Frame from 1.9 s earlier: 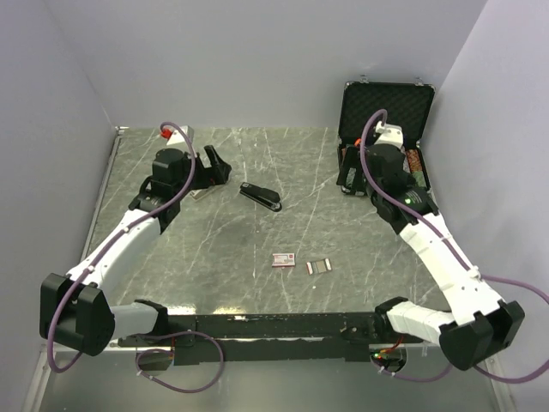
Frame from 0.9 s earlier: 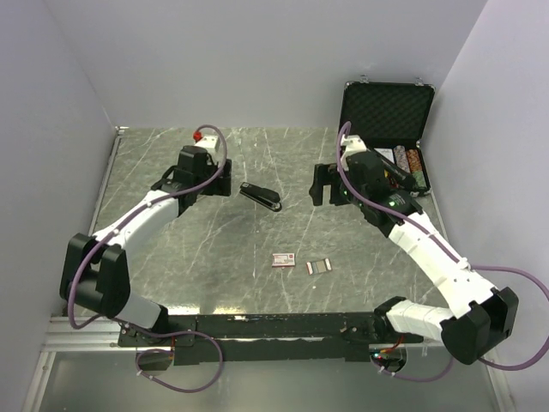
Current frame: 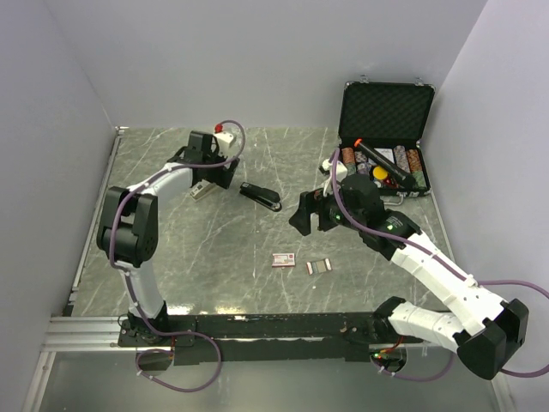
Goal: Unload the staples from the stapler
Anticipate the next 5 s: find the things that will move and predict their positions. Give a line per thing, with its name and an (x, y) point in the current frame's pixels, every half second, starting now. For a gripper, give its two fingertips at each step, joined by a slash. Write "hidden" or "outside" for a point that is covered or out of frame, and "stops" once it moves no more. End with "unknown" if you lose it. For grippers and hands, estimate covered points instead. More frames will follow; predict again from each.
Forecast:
beige stapler with dark top: (208, 185) (208, 185) (208, 185) (210, 186) (215, 189) (228, 206) (244, 227) (247, 255) (248, 259) stops
robot's left gripper: (207, 169)/(229, 181) (207, 166)/(228, 176) (210, 172)/(228, 181) (215, 177)/(220, 179) (215, 177)/(221, 180) (236, 177)/(242, 181) (252, 216)/(255, 223) (254, 248)/(254, 256) stops
robot's right gripper: (290, 220)/(313, 211) (290, 223)/(313, 212) (290, 223)/(314, 213) (291, 228)/(314, 218) (291, 228)/(314, 218) (293, 224)/(317, 212) (295, 225)/(312, 207) (281, 251)/(286, 227) (268, 260)/(271, 240) (263, 258)/(264, 248) (271, 265)/(271, 261)

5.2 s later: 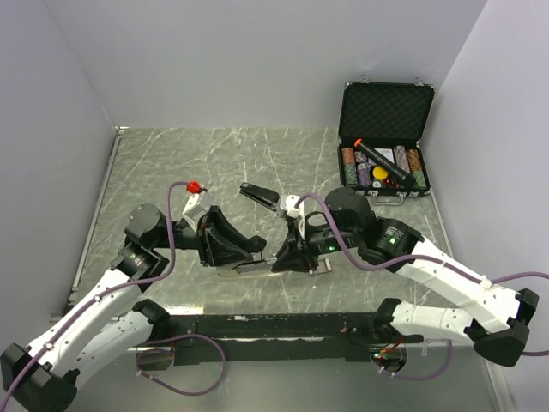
beige stapler with dark top: (246, 261) (246, 260) (247, 258) (248, 254) (249, 251) (249, 251) (247, 250) (248, 246) (249, 243) (247, 238) (246, 232)
robot's left gripper: (255, 247)/(253, 255) (256, 246)/(254, 254) (257, 246)/(255, 254) (257, 240)/(257, 248) (257, 238)/(257, 246) (257, 240)/(258, 247) (257, 238)/(258, 245) (257, 231)/(256, 239) (257, 229)/(258, 236) (254, 221)/(257, 227) (252, 217)/(255, 222)
robot's right gripper: (272, 266)/(272, 262) (269, 265)/(270, 256) (275, 259)/(278, 242) (271, 243)/(271, 243) (268, 239)/(268, 239) (267, 242)/(267, 242) (267, 240)/(267, 240) (268, 245)/(268, 245) (280, 224)/(280, 224) (278, 214)/(278, 214) (271, 208)/(271, 208)

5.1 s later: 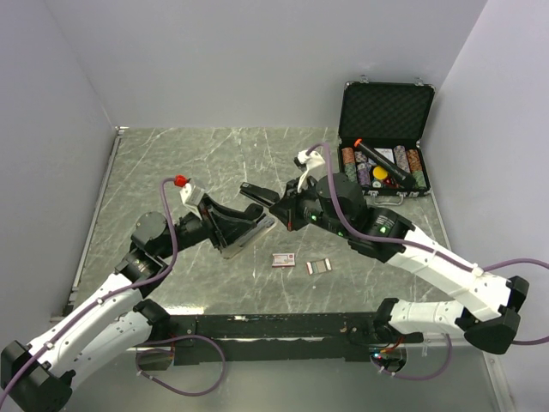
beige stapler with dark top: (245, 231) (245, 231) (245, 231) (244, 230) (243, 231) (239, 233) (235, 231) (230, 229) (225, 229) (223, 233) (222, 234)
robot's left gripper: (252, 216)/(255, 222) (251, 216)/(254, 221) (251, 215)/(254, 221) (251, 214)/(254, 219) (250, 215)/(253, 220) (246, 212)/(250, 216) (240, 205)/(244, 208) (234, 200)/(240, 202) (227, 192)/(233, 194) stops
robot's right gripper: (270, 208)/(270, 208) (265, 208)/(265, 208) (263, 206)/(263, 206) (261, 207)/(261, 207) (260, 210)/(260, 210) (258, 223)/(258, 223) (251, 229)/(251, 229) (245, 237)/(245, 237) (235, 247)/(235, 247) (227, 252)/(227, 252) (223, 259)/(223, 259)

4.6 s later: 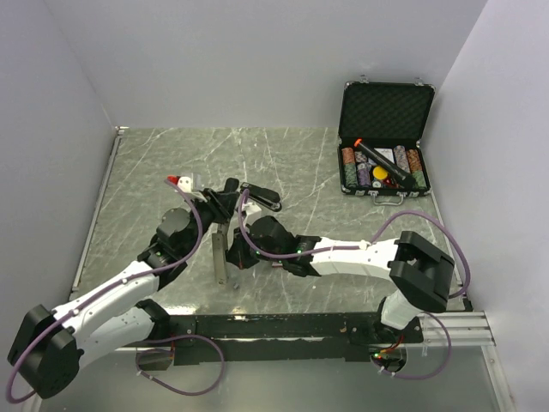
beige stapler with dark top: (222, 234) (222, 234) (220, 219) (217, 212) (215, 216) (216, 215) (222, 214) (225, 211) (219, 201) (210, 188) (209, 187)
robot's left gripper: (230, 191)/(237, 192) (229, 190)/(236, 191) (217, 183)/(224, 184) (208, 184)/(215, 185) (204, 185)/(211, 186) (205, 193)/(211, 195) (218, 201)/(224, 203) (223, 199)/(230, 199) (206, 173)/(213, 173) (206, 177)/(213, 177) (205, 175)/(216, 176)
robot's right gripper: (225, 258)/(225, 258) (225, 259)/(225, 259) (242, 244)/(242, 244) (258, 236)/(258, 236) (243, 250)/(243, 250) (241, 236)/(241, 236) (243, 211)/(243, 211) (277, 208)/(277, 208) (284, 226)/(284, 226) (287, 229)/(287, 229) (289, 231)/(289, 231)

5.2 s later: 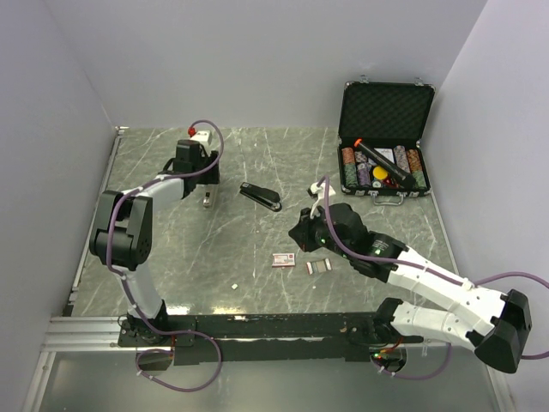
black stapler: (261, 197) (261, 197) (261, 197) (261, 197) (261, 197) (259, 200) (262, 205) (265, 209) stops
robot's left gripper: (203, 174)/(219, 175) (218, 153)/(234, 159) (259, 164)/(262, 166) (257, 171)/(257, 171) (255, 175)/(255, 175) (254, 184)/(254, 184) (254, 199)/(254, 199) (252, 208)/(253, 208) (252, 195)/(263, 200) (264, 192)/(276, 200) (270, 195)/(281, 205)
robot's right gripper: (290, 232)/(291, 232) (292, 235)/(299, 232) (291, 233)/(291, 233) (274, 216)/(274, 216) (270, 212)/(270, 212) (271, 207)/(271, 207) (281, 201)/(281, 201) (286, 199)/(286, 199) (302, 195)/(312, 195) (308, 220)/(321, 219) (304, 224)/(317, 223)

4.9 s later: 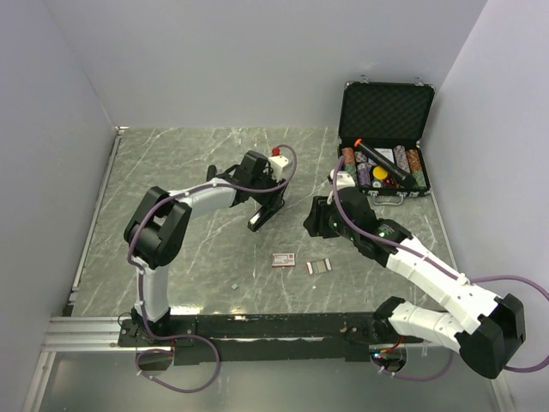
black stapler: (266, 210) (265, 210) (270, 210) (274, 217) (276, 229) (277, 230) (278, 231) (276, 230) (271, 230) (264, 227) (255, 223)
robot's left gripper: (269, 194)/(280, 204) (273, 196)/(278, 200) (275, 197)/(280, 202) (279, 198)/(283, 204) (279, 212)/(282, 219) (279, 215)/(282, 222) (279, 213)/(283, 220) (278, 212)/(281, 219) (271, 207)/(276, 214) (263, 199)/(268, 204) (254, 184)/(260, 189)
robot's right gripper: (304, 224)/(318, 222) (302, 226)/(315, 225) (304, 226)/(318, 225) (319, 216)/(323, 215) (311, 213)/(311, 213) (295, 210)/(295, 210) (290, 209)/(290, 209) (290, 210)/(290, 210) (287, 219)/(287, 219) (279, 223)/(279, 223) (268, 234)/(268, 234)

